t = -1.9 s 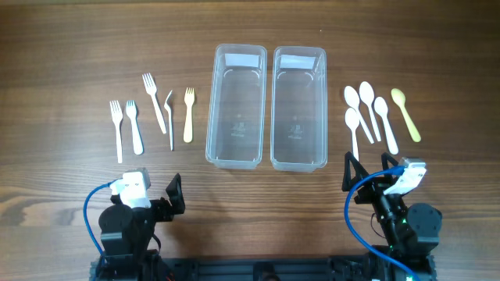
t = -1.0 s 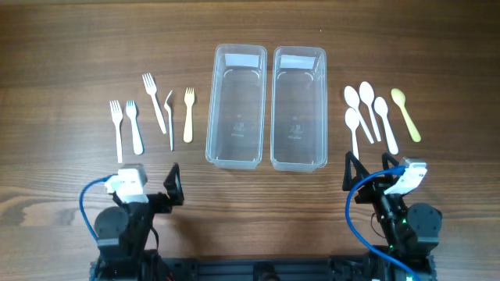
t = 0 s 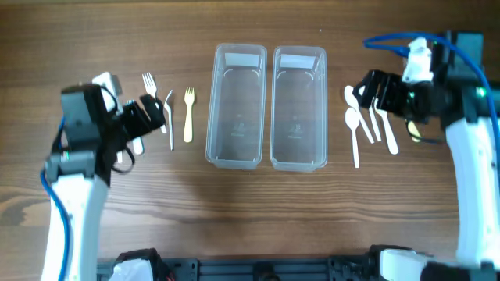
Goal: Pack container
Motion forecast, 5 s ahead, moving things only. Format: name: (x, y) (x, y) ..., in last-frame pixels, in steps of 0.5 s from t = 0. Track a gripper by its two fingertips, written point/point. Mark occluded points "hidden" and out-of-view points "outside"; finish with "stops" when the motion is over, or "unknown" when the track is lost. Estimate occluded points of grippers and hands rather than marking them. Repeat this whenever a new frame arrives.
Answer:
white plastic spoon: (354, 134) (354, 134) (354, 134) (354, 134) (349, 135) (362, 106) (315, 103) (287, 118) (281, 119) stops
robot's left gripper: (126, 122)/(161, 106) (115, 115)/(151, 100) stops
robot's right gripper: (355, 92)/(393, 104) (355, 112)/(381, 118) (345, 128)/(363, 132) (346, 136)/(359, 139) (347, 138)/(352, 139) (360, 105)/(362, 105) (311, 94)/(312, 94) (290, 114)/(308, 115) (369, 70)/(407, 69) (352, 109)/(372, 106) (352, 115)/(365, 114)

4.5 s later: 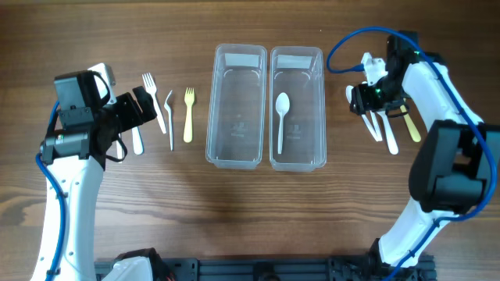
white plastic spoon: (361, 110) (363, 105) (364, 99) (355, 88) (306, 92) (291, 113) stops
white plastic spoon: (370, 108) (371, 108) (372, 108) (373, 108) hidden (373, 108) (373, 108) (373, 108) (367, 114) (317, 53) (294, 89)
robot's right gripper: (352, 109)/(372, 106) (352, 115)/(365, 114) (359, 120)/(360, 120) (363, 86)/(364, 86) (289, 103)/(290, 103) (292, 86)/(314, 85) (379, 97)/(401, 98) (364, 125)/(377, 126) (366, 129)/(367, 130) (313, 78)/(314, 78) (282, 107)/(304, 107)

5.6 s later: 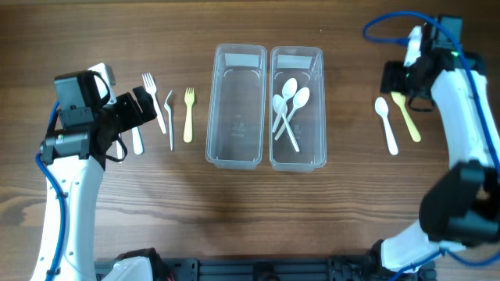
white wide-handled spoon: (386, 125) (386, 125) (386, 125) (377, 118) (335, 85) (290, 118) stops
yellow plastic spoon: (405, 114) (405, 114) (405, 114) (405, 114) (405, 114) (405, 114) (405, 114) (405, 114) (400, 117) (352, 110) (294, 100)
robot's right gripper: (383, 83)/(410, 87) (371, 114)/(390, 114) (378, 125)/(392, 126) (380, 128)/(382, 128) (327, 78)/(330, 79) (285, 107)/(303, 107) (406, 71)/(438, 71) (394, 112)/(413, 111) (401, 116)/(402, 116) (356, 80)/(359, 80) (288, 102)/(290, 102)

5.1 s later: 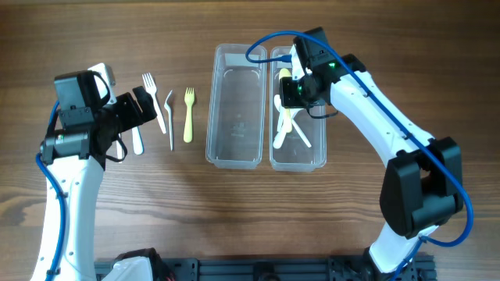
yellow plastic spoon: (286, 99) (283, 111) stops
light blue plastic fork: (134, 127) (134, 127) (134, 127) (134, 127) (134, 127) (134, 127) (135, 133) (139, 138) stops
robot's left gripper: (113, 113)/(150, 98) (118, 110)/(154, 96) (139, 109)/(167, 98) (120, 139)/(147, 127) (120, 135)/(144, 130) (125, 127)/(144, 124) (132, 127)/(139, 126) (136, 123)/(136, 123) (136, 112)/(153, 113) (136, 131)/(148, 131) (143, 132)/(143, 132)
robot's right gripper: (283, 100)/(288, 100) (359, 46)/(394, 57) (412, 77)/(444, 99) (414, 76)/(443, 97) (415, 77)/(442, 95) (415, 78)/(441, 96) (414, 82)/(439, 100) (413, 86)/(437, 103) stops

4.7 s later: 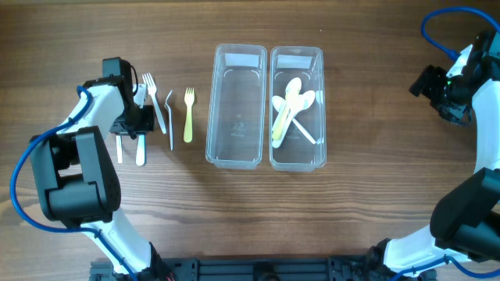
robot's left gripper: (142, 131)/(144, 131) (143, 131)/(143, 131) (132, 116)/(152, 116) (139, 122)/(153, 122) (136, 123)/(143, 123) (128, 125)/(152, 124) (136, 127)/(145, 127) (135, 119)/(145, 119) (141, 144)/(156, 142) (137, 145)/(151, 144) (144, 145)/(149, 145)

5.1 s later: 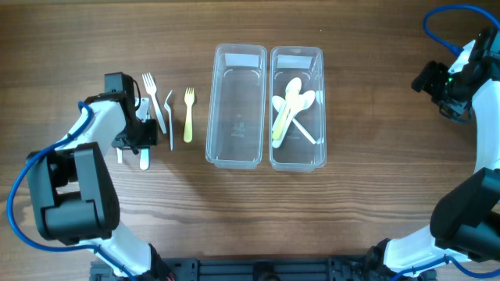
light blue plastic fork: (145, 142) (152, 116) (211, 107) (241, 113) stops
white plastic fork: (170, 119) (170, 119) (170, 119) (170, 119) (170, 119) (169, 119) (166, 122) (186, 103) (221, 84) (223, 112) (223, 112)
robot's left gripper: (145, 145)/(148, 145) (151, 122)/(153, 122) (227, 93)/(230, 94) (228, 99)/(241, 101) (164, 85)/(180, 82) (167, 111)/(180, 110) (169, 113)/(172, 112) (168, 83)/(169, 83) (231, 91)/(233, 92) (211, 73)/(233, 73) (176, 96)/(193, 93)

